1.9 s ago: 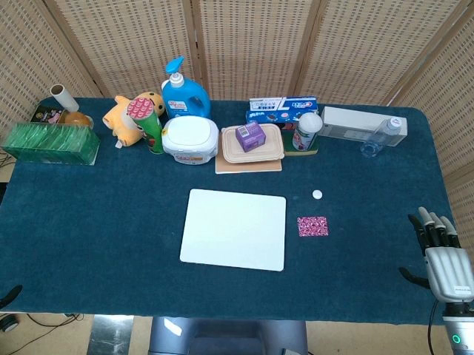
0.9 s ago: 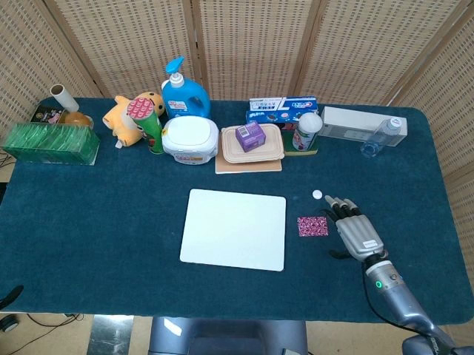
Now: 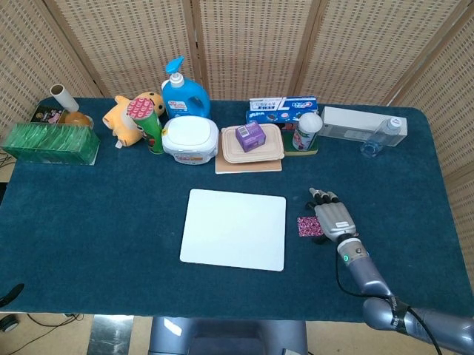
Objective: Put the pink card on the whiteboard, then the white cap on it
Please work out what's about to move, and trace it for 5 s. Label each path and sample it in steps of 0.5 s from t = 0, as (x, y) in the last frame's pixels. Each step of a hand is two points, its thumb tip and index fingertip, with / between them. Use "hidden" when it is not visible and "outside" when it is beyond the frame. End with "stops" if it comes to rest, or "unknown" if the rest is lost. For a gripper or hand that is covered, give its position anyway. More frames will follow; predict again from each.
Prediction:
pink patterned card: (313, 226) (313, 226) (313, 226) (313, 226) (311, 227) (301, 226) (264, 231) (236, 231) stops
left robot hand: (23, 285)/(0, 231) (24, 285)/(0, 231) (25, 285)/(0, 231) (27, 285)/(0, 231) (27, 285)/(1, 230) (27, 285)/(0, 231) (28, 289)/(4, 233) (29, 290)/(6, 233) (31, 289)/(9, 232) stops
right robot hand: (313, 240)/(306, 208) (315, 239)/(310, 210) (315, 240)/(311, 213) (313, 239)/(310, 215) (312, 238)/(309, 216) (308, 240)/(301, 213) (267, 242)/(263, 220) (241, 241)/(236, 216) (245, 237)/(236, 200) (279, 214)/(275, 184) (313, 204)/(314, 182)

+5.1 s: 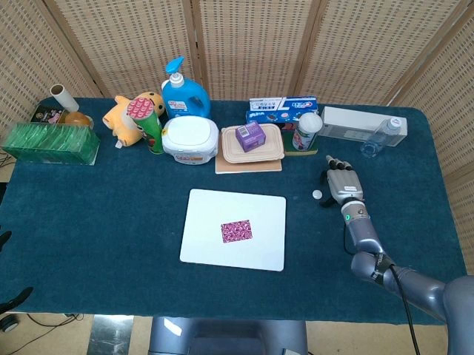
small white cap: (317, 195) (317, 195) (317, 195) (317, 195) (317, 195) (317, 195) (318, 194) (318, 194) (309, 197) (277, 214) (250, 227)
right robot hand: (320, 203)/(321, 183) (315, 203)/(317, 188) (313, 202)/(315, 189) (311, 201)/(314, 189) (314, 201)/(315, 189) (316, 201)/(317, 189) (318, 200)/(320, 188) (319, 200)/(320, 188) (310, 204)/(311, 191) (280, 221)/(278, 207) (252, 234)/(250, 221)

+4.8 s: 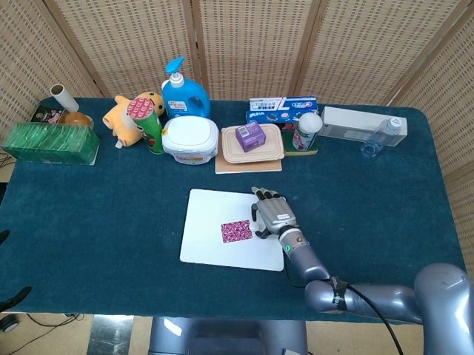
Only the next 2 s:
small white cap: (254, 226) (243, 229) (238, 229) stops
right robot hand: (257, 233)/(255, 220) (245, 235)/(244, 222) (241, 236)/(239, 223) (261, 231)/(255, 199) (277, 227)/(268, 179)

